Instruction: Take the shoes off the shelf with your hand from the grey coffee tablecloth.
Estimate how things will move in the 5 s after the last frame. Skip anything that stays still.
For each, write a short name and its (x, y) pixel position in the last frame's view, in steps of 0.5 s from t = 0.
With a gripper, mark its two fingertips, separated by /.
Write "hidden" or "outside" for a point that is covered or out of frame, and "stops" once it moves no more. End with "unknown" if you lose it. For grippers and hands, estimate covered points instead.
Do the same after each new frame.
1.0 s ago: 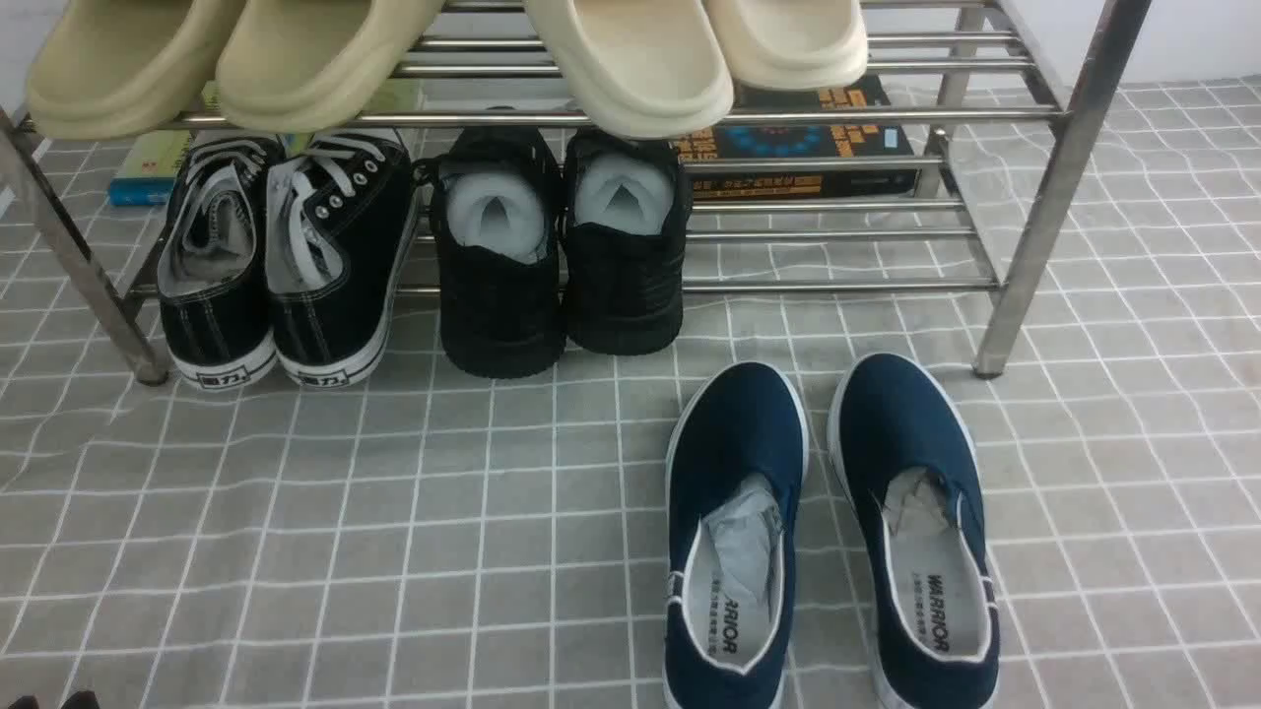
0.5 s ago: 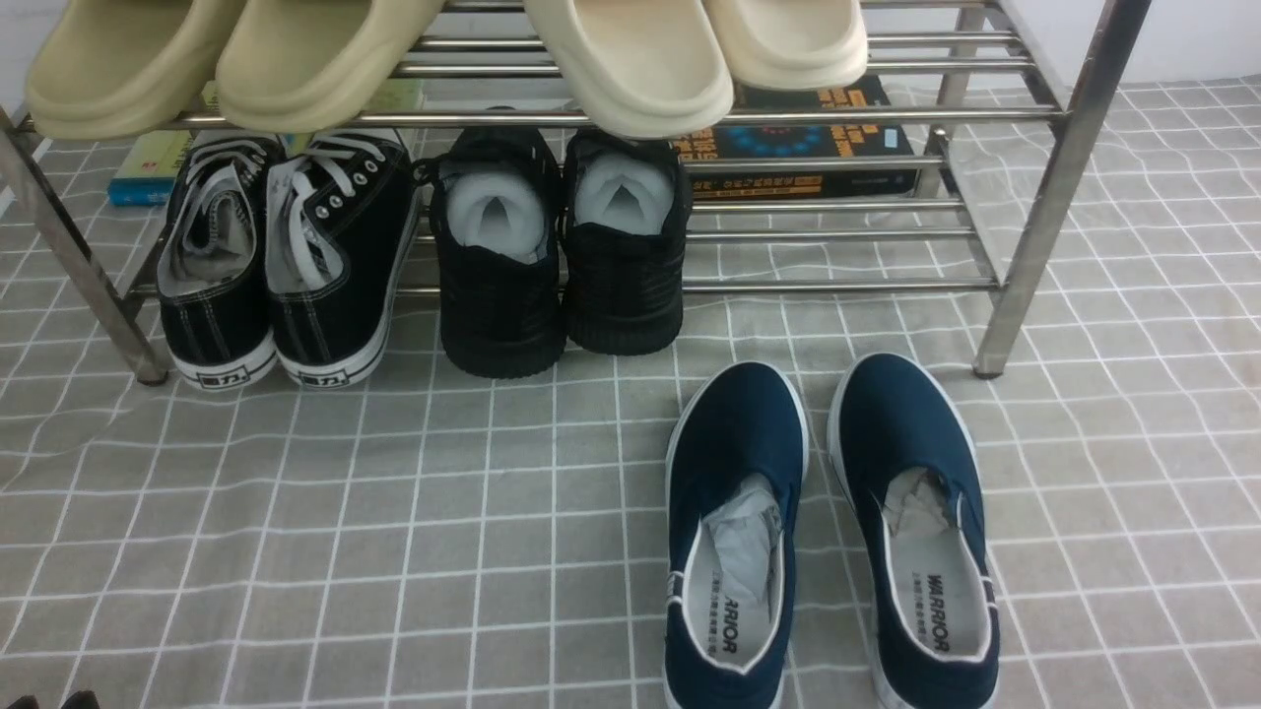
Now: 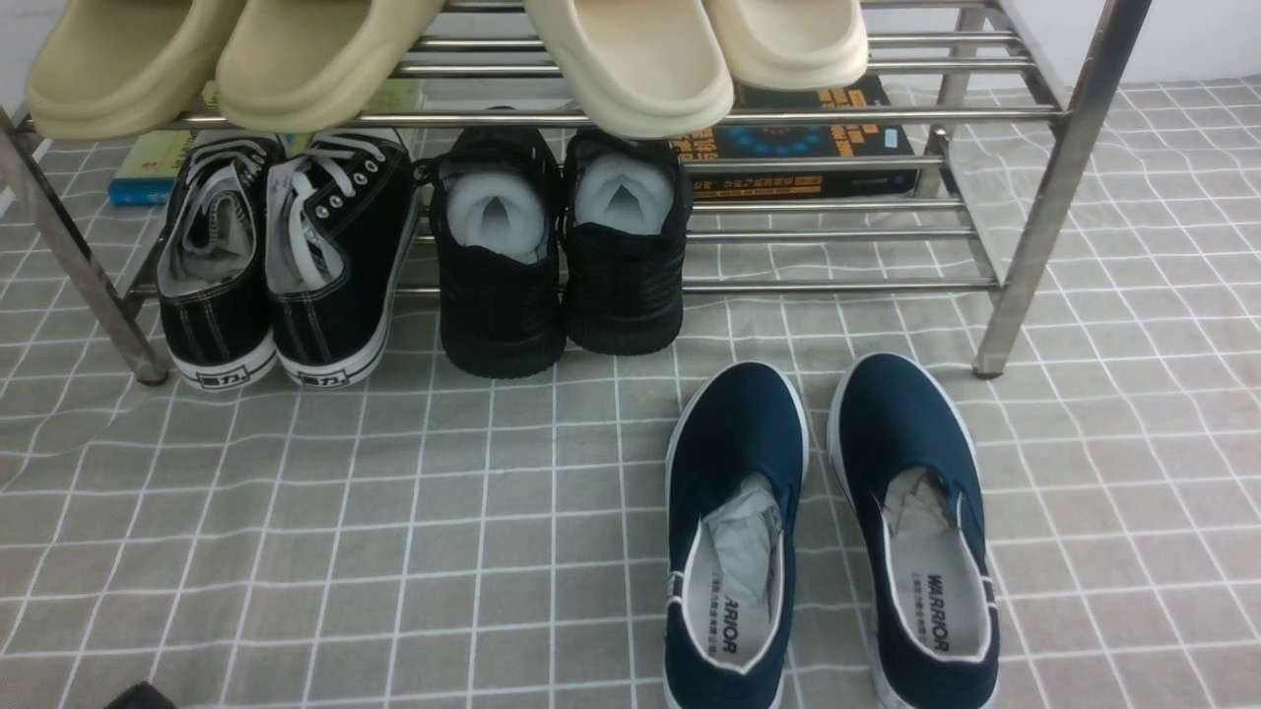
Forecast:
black canvas sneaker with white laces: (221, 258) (221, 258) (221, 258) (221, 258) (208, 272) (146, 339) (118, 465) (111, 530) stops
robot's left gripper: outside (99, 636)/(101, 623) (115, 420)/(142, 391) (81, 324)/(157, 255) (120, 332)/(182, 268) (52, 359)/(55, 356) outside/(3, 541) outside/(6, 545) (181, 343)/(244, 291) (234, 331)/(288, 279) (245, 317)/(298, 269)

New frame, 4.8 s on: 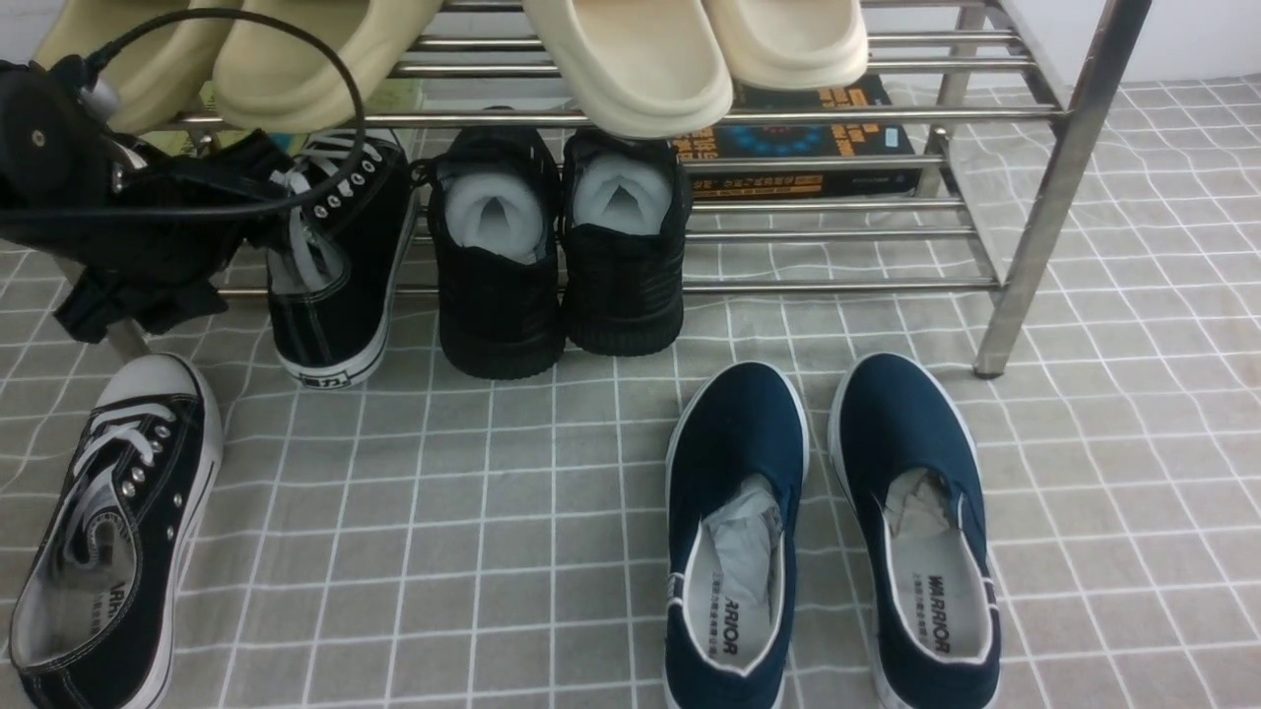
black canvas sneaker with white laces: (339, 254) (319, 252) (287, 409) (261, 528) (257, 506) (261, 513) (264, 521) stops
robot's left gripper: (224, 294)/(280, 242) (282, 329)/(292, 320) (174, 457)/(180, 454) (190, 613)/(196, 610) (172, 584)/(187, 577) (49, 483)/(125, 460) (59, 539)/(59, 539) outside outside outside outside

